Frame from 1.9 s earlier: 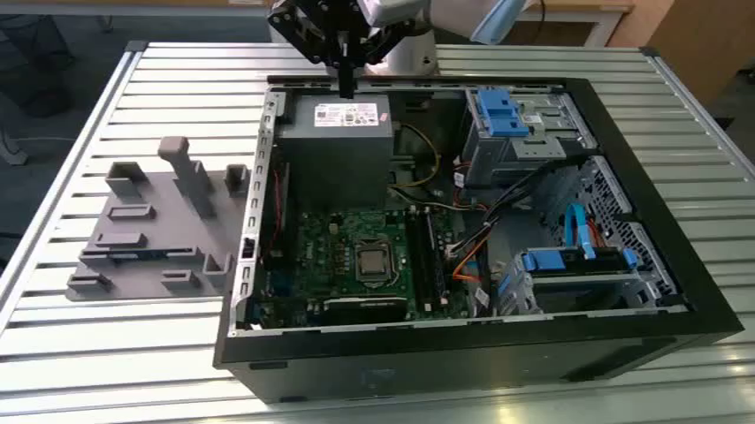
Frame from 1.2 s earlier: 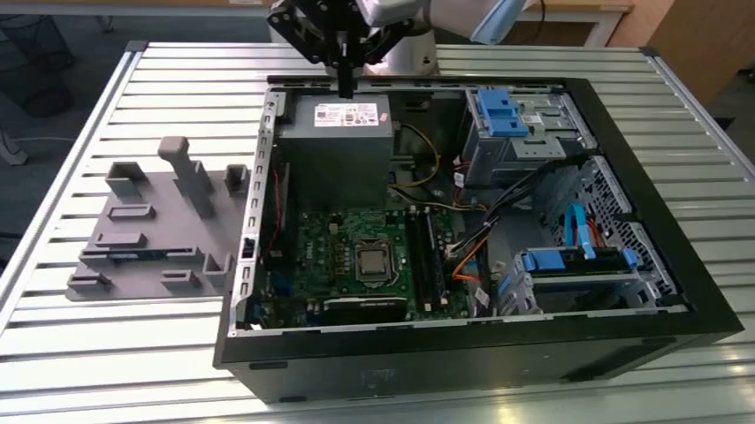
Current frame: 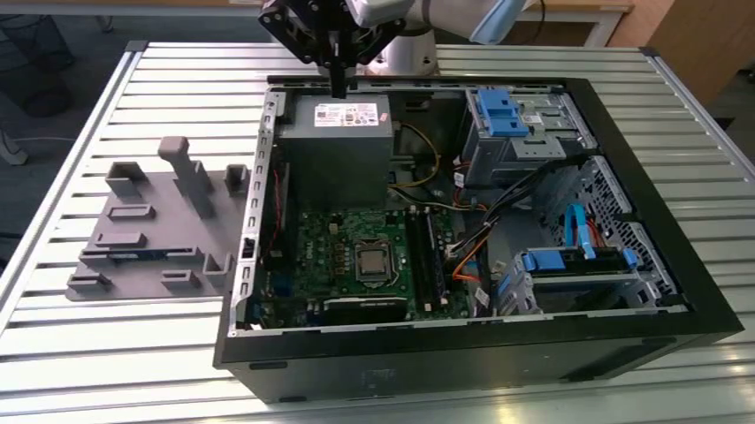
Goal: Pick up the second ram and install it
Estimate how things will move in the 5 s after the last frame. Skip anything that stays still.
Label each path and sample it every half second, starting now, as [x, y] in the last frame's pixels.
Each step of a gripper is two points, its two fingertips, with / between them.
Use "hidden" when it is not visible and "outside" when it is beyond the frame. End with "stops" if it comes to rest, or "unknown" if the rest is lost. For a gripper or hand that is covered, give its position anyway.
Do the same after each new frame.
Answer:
gripper: [341, 99]/[340, 99] [337, 99]/[337, 99] [334, 99]/[333, 99] [329, 99]/[329, 99] [325, 99]/[325, 99] [320, 99]/[320, 99] [315, 99]/[314, 99] [309, 99]/[309, 99] [304, 99]/[303, 99] [298, 99]/[298, 99] [293, 99]/[292, 99]

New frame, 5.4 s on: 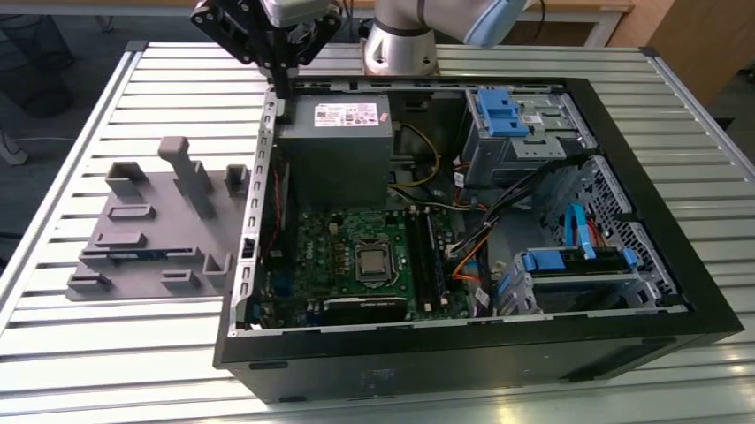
gripper: [288, 99]/[287, 99] [270, 100]/[269, 100] [248, 100]/[247, 100] [225, 100]/[225, 100] [203, 101]/[203, 101] [181, 102]/[180, 102] [164, 105]/[163, 105] [161, 113]/[160, 113] [142, 116]/[142, 116] [118, 120]/[117, 120] [93, 126]/[92, 126]

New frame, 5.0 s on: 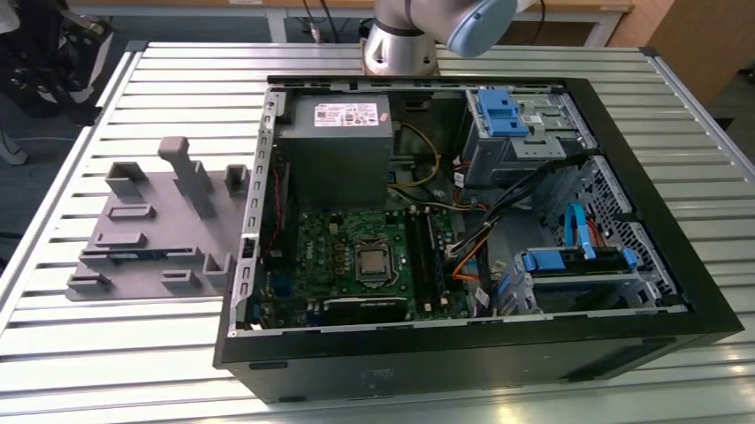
gripper: [93, 126]/[92, 126] [71, 128]/[70, 128] stops

